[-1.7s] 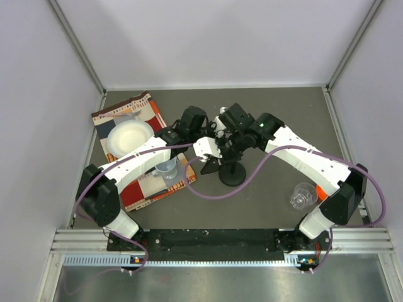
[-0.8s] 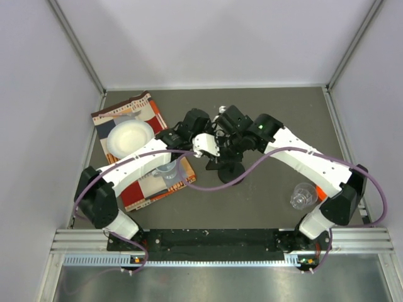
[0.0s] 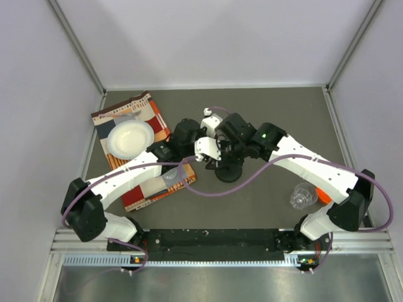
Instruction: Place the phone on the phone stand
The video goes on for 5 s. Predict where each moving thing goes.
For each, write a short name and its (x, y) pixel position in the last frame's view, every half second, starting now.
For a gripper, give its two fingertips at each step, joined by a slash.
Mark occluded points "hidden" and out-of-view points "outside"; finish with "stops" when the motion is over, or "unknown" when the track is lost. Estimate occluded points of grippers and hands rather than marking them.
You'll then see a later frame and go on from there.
black phone: (217, 159) (219, 156) (220, 154) (220, 154) (217, 154) (216, 157) hidden (209, 174) (216, 181) (218, 183) (218, 179)
robot's left gripper: (216, 149)/(216, 149) (212, 146)/(212, 146) (215, 146)/(215, 146) (214, 145)/(214, 145) (208, 147)/(208, 147) (214, 148)/(214, 148) (216, 146)/(216, 146) (189, 120)/(207, 129) (200, 151)/(206, 170) (218, 176)/(218, 193) (218, 183)/(218, 185)
robot's right gripper: (226, 162)/(226, 160) (227, 159)/(227, 157) (233, 158)/(233, 156) (233, 158)/(233, 157) (225, 158)/(226, 157) (225, 163)/(225, 161) (218, 160)/(217, 158) (213, 173)/(212, 172) (227, 175)/(227, 173) (228, 181)/(228, 180) (225, 175)/(236, 156)

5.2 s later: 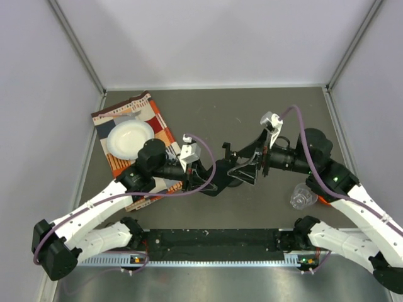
black phone: (217, 178) (218, 177) (219, 176) (230, 173) (266, 167) (276, 171) (273, 174) (270, 177) (267, 178) (261, 180) (272, 177)
black phone stand with round base: (232, 167) (232, 167) (232, 167) (232, 167) (232, 167) (232, 167) (232, 167) (234, 166) (232, 176) (236, 180) (238, 180)
robot's left gripper: (218, 184)/(218, 186) (220, 183)/(219, 185) (221, 183)/(221, 185) (210, 157)/(212, 166) (211, 134)/(214, 138) (222, 140)/(224, 145) (225, 145)/(227, 151) (226, 145)/(228, 152) (229, 160)/(235, 170) (226, 163)/(233, 173) (228, 173)/(234, 179)
robot's right gripper: (228, 170)/(236, 153) (224, 167)/(224, 160) (219, 169)/(219, 166) (227, 161)/(227, 160) (277, 156)/(278, 155) (279, 161)/(280, 160) (275, 165)/(276, 163) (272, 166)/(273, 165) (269, 167)/(270, 166) (258, 171)/(259, 170) (269, 166)/(270, 165)

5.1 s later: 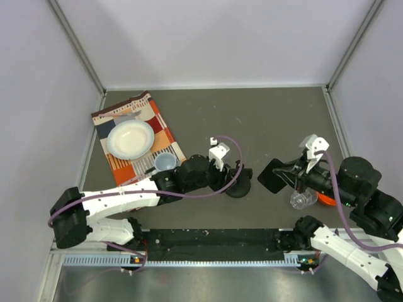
black phone: (275, 176) (266, 182) (244, 184) (240, 184) (241, 184) (239, 185) (234, 178) (225, 180) (217, 183) (212, 185) (208, 180)
black phone stand with round base: (238, 181) (237, 178) (227, 179) (225, 181) (225, 181) (225, 181) (227, 179) (227, 181) (227, 182) stops
robot's left gripper: (229, 174)/(235, 180) (229, 169)/(233, 172) (218, 164)/(220, 167) (214, 163)/(219, 169) (214, 165)/(218, 170) (215, 165)/(217, 168) (217, 163)/(219, 165) (218, 165)/(218, 165) stops
robot's right gripper: (274, 167)/(275, 165) (267, 173)/(267, 171) (239, 179)/(239, 177) (240, 176)/(240, 174) (241, 176)/(241, 175) (238, 176)/(238, 175) (232, 170)/(233, 169) (224, 169)/(224, 167) (213, 179)/(213, 177) (206, 183)/(205, 181) (201, 177)/(201, 176)

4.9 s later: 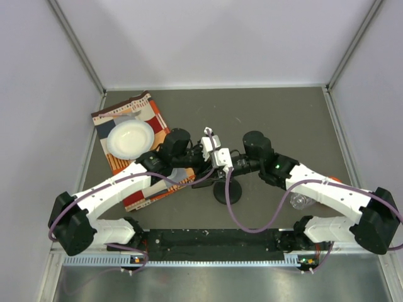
black phone: (208, 180) (211, 179) (215, 179) (219, 177) (221, 172) (220, 171) (214, 170) stops
black phone stand with round base: (227, 185) (227, 186) (227, 186) (226, 183) (224, 181) (223, 180) (220, 177) (220, 177) (217, 178) stops
robot's left gripper: (219, 167)/(219, 167) (218, 168)/(218, 168) (219, 168)/(219, 168) (213, 166)/(213, 166) (211, 165)/(211, 165) (210, 165)/(210, 165) (204, 164)/(204, 164) (206, 167)/(206, 167) (202, 167)/(202, 167) (202, 170)/(202, 170) (200, 171)/(201, 171)
robot's right gripper: (201, 177)/(200, 176) (207, 173)/(207, 171) (212, 172)/(212, 171) (217, 171)/(217, 170) (223, 167)/(224, 166) (224, 165)/(225, 164) (215, 162)/(216, 161) (219, 163)/(220, 162) (214, 162)/(215, 161) (214, 165)/(215, 164) (212, 165)/(213, 164)

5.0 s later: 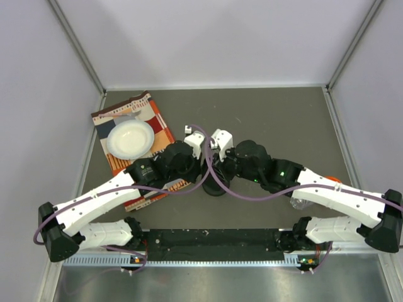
black phone: (215, 168) (219, 161) (220, 159) (222, 159) (228, 151) (245, 129) (239, 104) (241, 96) (251, 94) stops
black phone stand with round base: (215, 177) (222, 171) (223, 169) (224, 169) (229, 162) (243, 142) (236, 119) (237, 111) (245, 111) stops
robot's left gripper: (200, 171)/(201, 171) (195, 175)/(203, 181) (188, 173)/(198, 178) (192, 168)/(201, 174) (192, 167)/(201, 174) (196, 169)/(204, 176) (200, 170)/(208, 176) (202, 168)/(210, 174) (203, 169)/(211, 176) (204, 169)/(211, 176) (198, 166)/(206, 173)
robot's right gripper: (212, 165)/(213, 164) (219, 154)/(220, 153) (225, 160)/(232, 153) (225, 165)/(234, 156) (230, 155)/(230, 155) (250, 129)/(251, 128) (242, 93)/(242, 93) (243, 91)/(243, 90) (255, 90)/(255, 89) (253, 93)/(255, 87) (252, 81)/(269, 72)

